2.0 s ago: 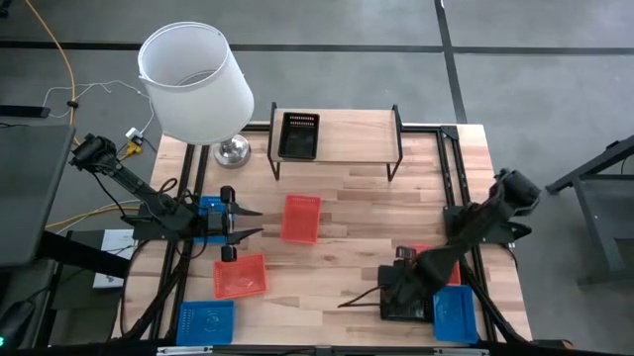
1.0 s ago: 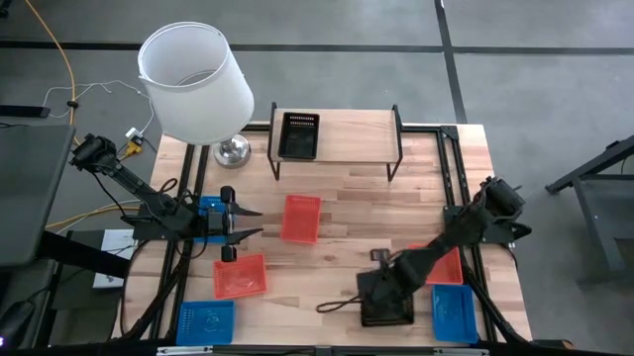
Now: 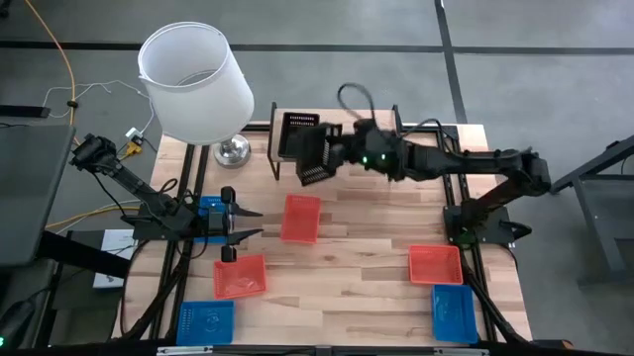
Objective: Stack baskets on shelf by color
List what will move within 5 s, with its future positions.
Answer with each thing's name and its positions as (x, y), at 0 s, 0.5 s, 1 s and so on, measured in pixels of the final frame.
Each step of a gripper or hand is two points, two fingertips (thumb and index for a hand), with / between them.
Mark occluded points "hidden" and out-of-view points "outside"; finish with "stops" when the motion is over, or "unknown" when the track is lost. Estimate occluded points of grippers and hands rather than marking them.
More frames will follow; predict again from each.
black plastic basket: (316, 155) (309, 147) (301, 140) (299, 136) stops
robot's right gripper: (327, 137)/(327, 137) (310, 127)/(310, 127) (308, 122)/(308, 122) stops

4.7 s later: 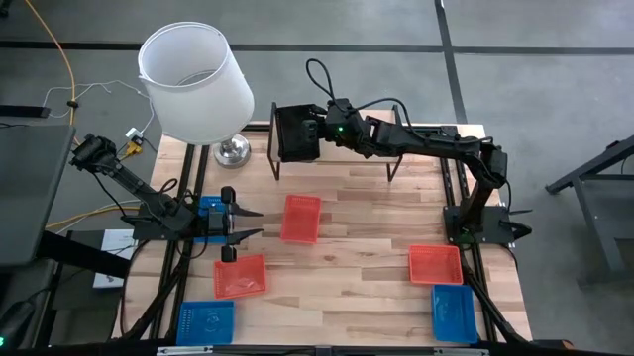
robot's right gripper: (309, 120)/(312, 119) (307, 120)/(313, 119) (305, 120)/(316, 119) (305, 120)/(316, 118) (310, 118)/(321, 115) (327, 127)/(338, 121) (367, 145)/(379, 137) (383, 161)/(392, 153) (383, 173)/(390, 163) (381, 181)/(387, 170) (383, 183)/(389, 172)

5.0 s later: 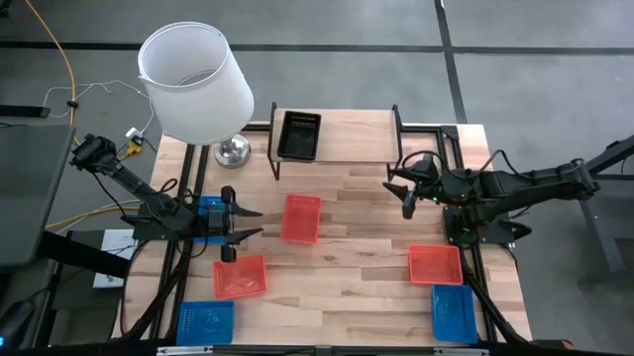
black plastic basket: (299, 135) (299, 135) (299, 135) (299, 135) (299, 135) (299, 135) (300, 135) (300, 135) (296, 133) (289, 132) (286, 132)
black plastic basket: (298, 135) (298, 135) (298, 135) (298, 135) (298, 135) (299, 136) (300, 136) (300, 136) (296, 134) (289, 133) (286, 133)
robot's left gripper: (263, 216)/(263, 229) (263, 216)/(263, 229) (264, 212)/(264, 224) (280, 176)/(284, 186) (323, 150)/(328, 161) (341, 151)/(344, 162) (340, 148)/(343, 158) (337, 147)/(340, 156) (330, 148)/(333, 157) (322, 144)/(325, 153) (319, 135)/(322, 145)
robot's right gripper: (383, 183)/(389, 171) (384, 184)/(390, 172) (380, 178)/(386, 168) (381, 168)/(388, 158) (384, 162)/(391, 153) stops

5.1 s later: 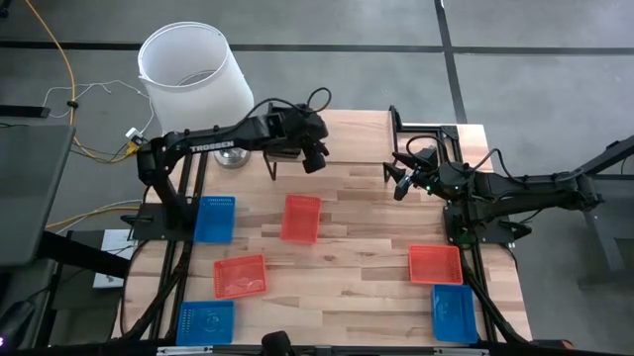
robot's left gripper: (318, 133)/(322, 143) (329, 140)/(332, 150) (313, 167)/(313, 178) (279, 188)/(277, 200) (261, 188)/(259, 200) stops
robot's right gripper: (384, 162)/(391, 154) (384, 162)/(391, 153) (383, 162)/(391, 154) (375, 162)/(383, 153) (343, 155)/(350, 147) (315, 127)/(315, 127) (303, 121)/(303, 120) (328, 137)/(328, 137) (348, 200)/(348, 200) (341, 198)/(341, 198) (310, 221)/(312, 210)

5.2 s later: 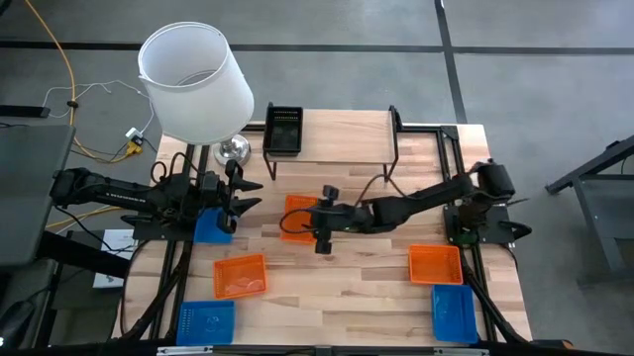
red plastic basket: (301, 219) (301, 219) (301, 219) (304, 218) (307, 216) (311, 213) (314, 213) (324, 233) (334, 248) (333, 222) (330, 186)
robot's right gripper: (301, 223)/(303, 211) (300, 196)/(302, 193) (302, 203)/(305, 193) (311, 201)/(314, 190) (315, 199)/(318, 190) (319, 200)/(322, 191) (321, 197)/(321, 196) (326, 210)/(326, 210) (333, 223)/(333, 223) (337, 220)/(337, 220) (332, 184)/(332, 184)

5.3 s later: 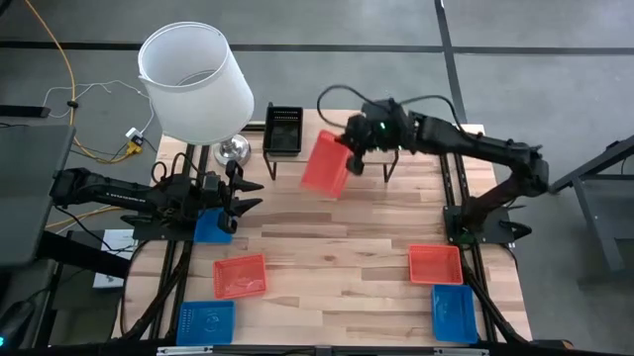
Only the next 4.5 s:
red plastic basket: (328, 164) (327, 151) (326, 137) (326, 132) (326, 131) (325, 131) (323, 129) stops
human hand: outside outside (372, 351)/(371, 334) (372, 348)/(374, 328) outside (380, 354)/(391, 350) (377, 354)/(388, 348) outside outside outside
robot's right gripper: (335, 140)/(335, 140) (331, 121)/(331, 121) (330, 116)/(330, 116) (324, 109)/(326, 102) (348, 114)/(352, 106) (353, 123)/(353, 123) (339, 114)/(339, 114) (346, 120)/(346, 120) (340, 132)/(340, 132) (355, 138)/(355, 138)

